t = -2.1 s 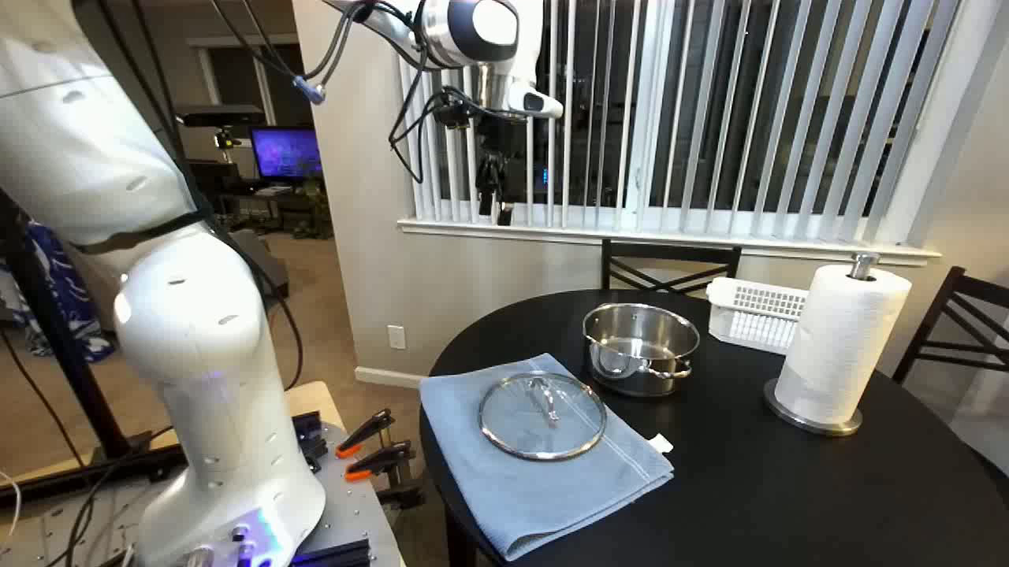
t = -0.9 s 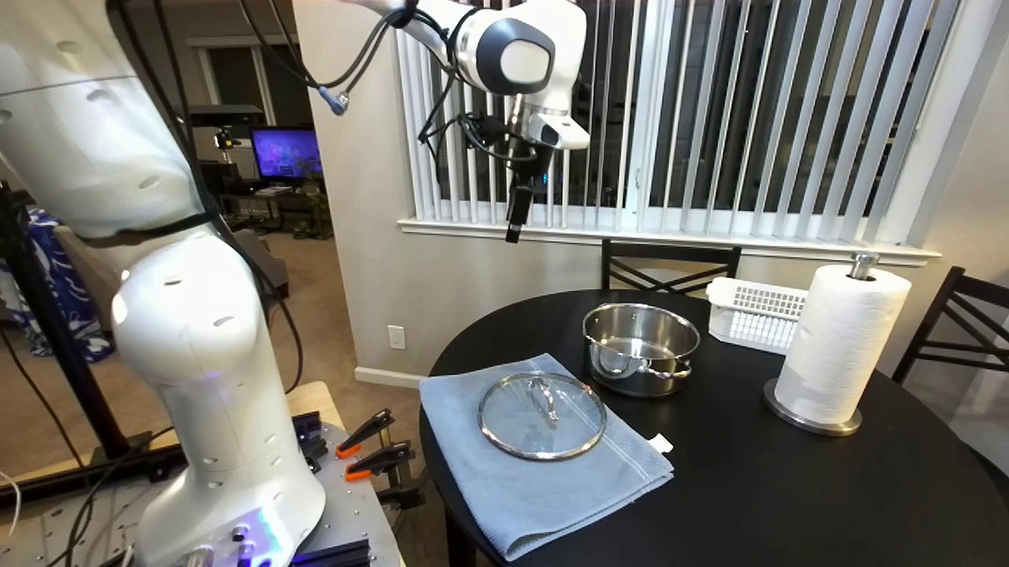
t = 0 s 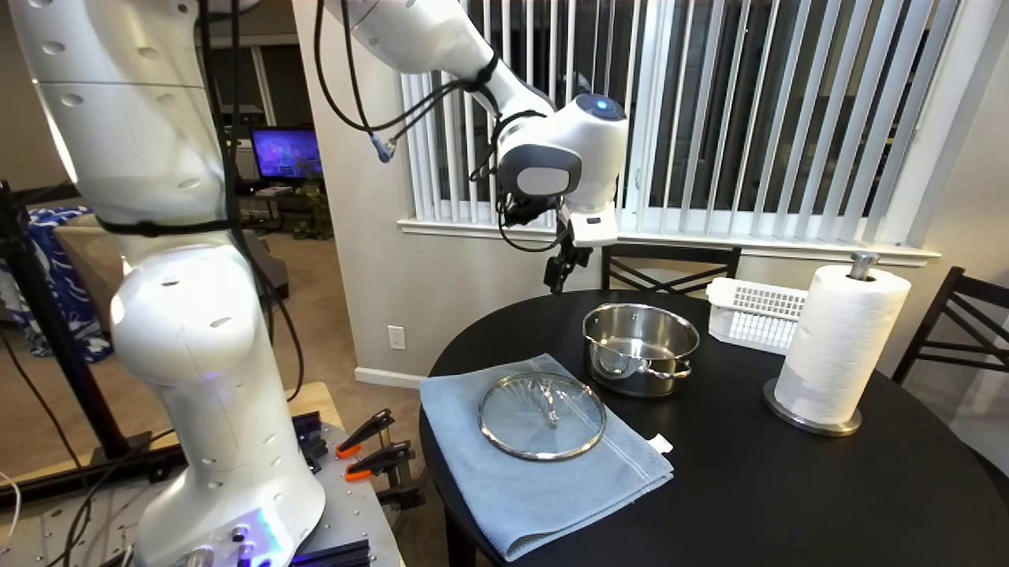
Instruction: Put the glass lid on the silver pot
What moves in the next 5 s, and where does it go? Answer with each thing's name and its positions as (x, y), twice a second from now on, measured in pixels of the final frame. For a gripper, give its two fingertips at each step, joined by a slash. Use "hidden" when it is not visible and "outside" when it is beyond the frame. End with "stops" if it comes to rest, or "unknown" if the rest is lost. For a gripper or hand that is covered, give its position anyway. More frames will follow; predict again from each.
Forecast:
gripper: (556, 293)/(580, 267) (589, 340)/(621, 312) (561, 402)/(601, 381) (557, 398)/(598, 380) (539, 398)/(580, 383) (516, 388)/(556, 377) (527, 395)/(569, 387) (522, 403)/(564, 396) (518, 403)/(558, 395) stops

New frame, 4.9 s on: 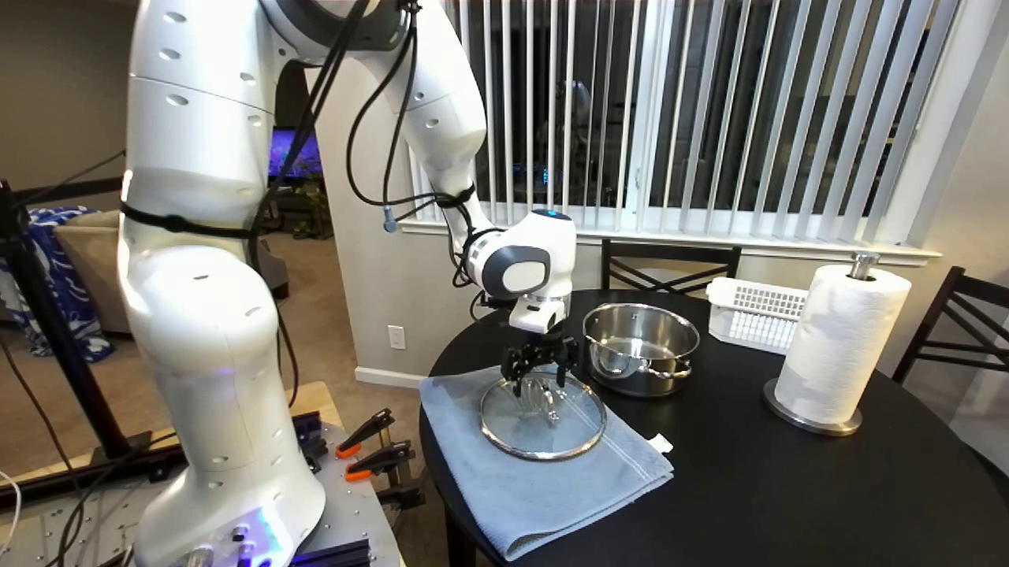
glass lid: (542, 414) (542, 414) (539, 414) (538, 412) (539, 402) (547, 373) (564, 343) (585, 318) (606, 304) (623, 294) (631, 311)
gripper: (518, 395)/(558, 386) (528, 397)/(550, 392) (536, 395)/(543, 394) (535, 395)/(543, 393) (533, 385)/(540, 383) (541, 354)/(549, 351) (557, 318)/(564, 316) (579, 295)/(586, 292) (600, 284)/(607, 283) (617, 272)/(625, 271) (628, 290)/(635, 290)

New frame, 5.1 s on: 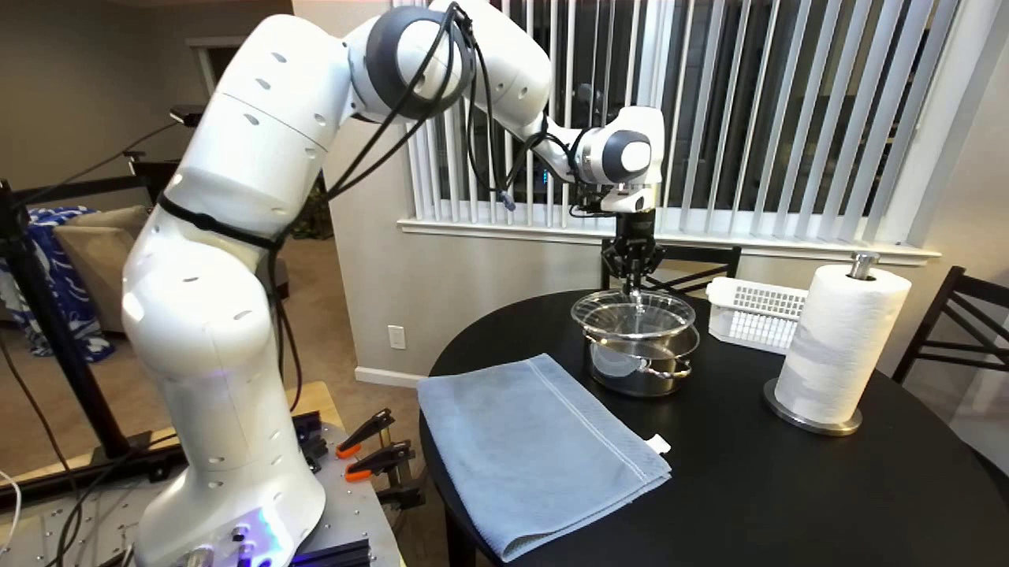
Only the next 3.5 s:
gripper: (629, 294)/(636, 293) (630, 304)/(637, 303) (631, 302)/(639, 302) (639, 306)/(646, 306) (641, 309)/(648, 309) (637, 312)/(644, 312) (635, 301)/(657, 301) (630, 290)/(668, 289)

